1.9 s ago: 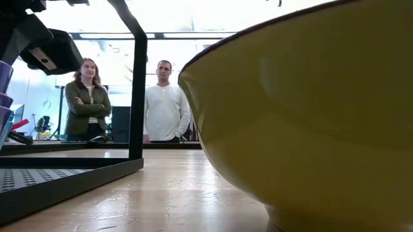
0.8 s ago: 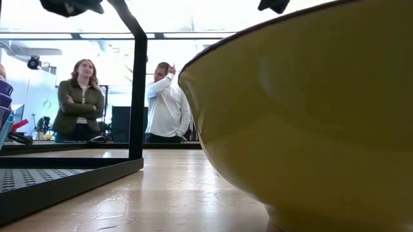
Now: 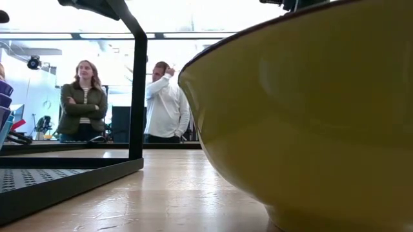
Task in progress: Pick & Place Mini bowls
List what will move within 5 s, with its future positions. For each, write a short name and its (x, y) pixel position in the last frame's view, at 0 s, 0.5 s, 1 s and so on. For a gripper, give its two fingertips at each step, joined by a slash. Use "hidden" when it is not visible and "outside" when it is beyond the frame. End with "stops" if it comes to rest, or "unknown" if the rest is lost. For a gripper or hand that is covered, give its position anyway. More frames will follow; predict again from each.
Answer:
yellow bowl: (329, 113) (329, 113) (329, 113) (329, 113) (331, 111) (333, 109) (335, 110) (340, 94) (314, 40) (259, 8) (203, 45)
robot's left gripper: (118, 16)/(119, 14) (118, 16)/(119, 14) (117, 18)/(118, 16) (115, 20)/(115, 19) stops
robot's right gripper: (289, 31)/(281, 46) (292, 24)/(276, 43) (290, 55)/(270, 76) (275, 88)/(254, 107) (275, 99)/(250, 119) (282, 135)/(256, 152) (264, 138)/(253, 147) (254, 143)/(254, 143) (269, 84)/(269, 84) (238, 24)/(238, 24) (199, 61)/(199, 61)

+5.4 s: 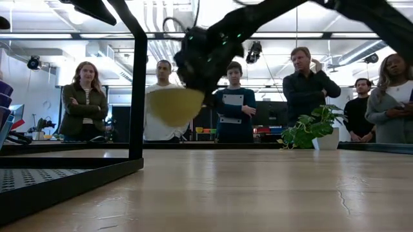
yellow bowl: (176, 107) (160, 126) (149, 139) stops
robot's left gripper: (114, 21)/(115, 20) (114, 21)/(115, 20) (114, 21)/(115, 20) (114, 21)/(115, 20) (114, 21)/(115, 20) (114, 21)/(115, 20) (114, 21)/(115, 20) (114, 21)/(115, 20) (113, 27)/(115, 25) (115, 62)/(121, 59) (117, 89)/(125, 88)
robot's right gripper: (179, 109)/(179, 110) (157, 125)/(157, 125) (159, 132)/(159, 132) (158, 135)/(158, 135) (158, 136)/(159, 136) (158, 136)/(159, 136) (156, 135)/(162, 138) (159, 108)/(167, 116) (176, 53)/(179, 64) outside/(196, 6) outside

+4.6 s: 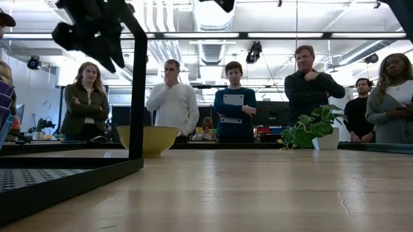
yellow bowl: (147, 141) (147, 141) (147, 141) (147, 141) (146, 141) (148, 140) (143, 133) (109, 104) (53, 58) (19, 31) hidden
robot's left gripper: (115, 69)/(122, 66) (116, 95)/(125, 95) (117, 118)/(126, 119) (119, 128)/(128, 129) (120, 141)/(129, 140) (128, 140)/(129, 140) (126, 134)/(127, 134) (109, 103)/(110, 103) (73, 68)/(73, 68) (13, 39)/(12, 38) outside
robot's right gripper: outside/(198, 0) outside outside outside outside outside outside outside outside outside outside

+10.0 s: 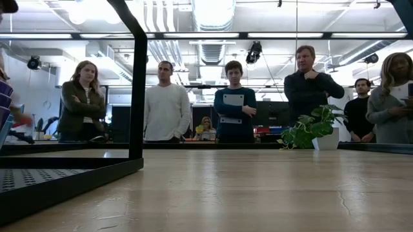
robot's left gripper: outside outside outside outside outside outside outside outside (29, 12)/(21, 4) (81, 8)/(80, 4) (103, 11)/(103, 8)

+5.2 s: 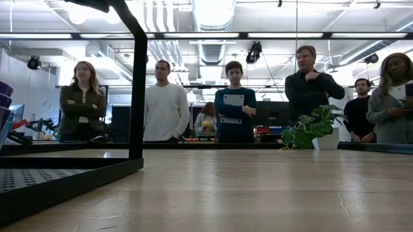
robot's left gripper: (108, 9)/(109, 6) (113, 11)/(114, 9) (114, 16)/(116, 14) (113, 21)/(113, 17) (114, 21)/(114, 18) (114, 22)/(114, 19) (114, 22)/(114, 19) (114, 21)/(115, 18) (115, 21)/(115, 18) (112, 21)/(112, 18) (107, 20)/(104, 16)
robot's right gripper: outside outside outside outside outside outside outside outside outside outside (345, 43)/(345, 43)

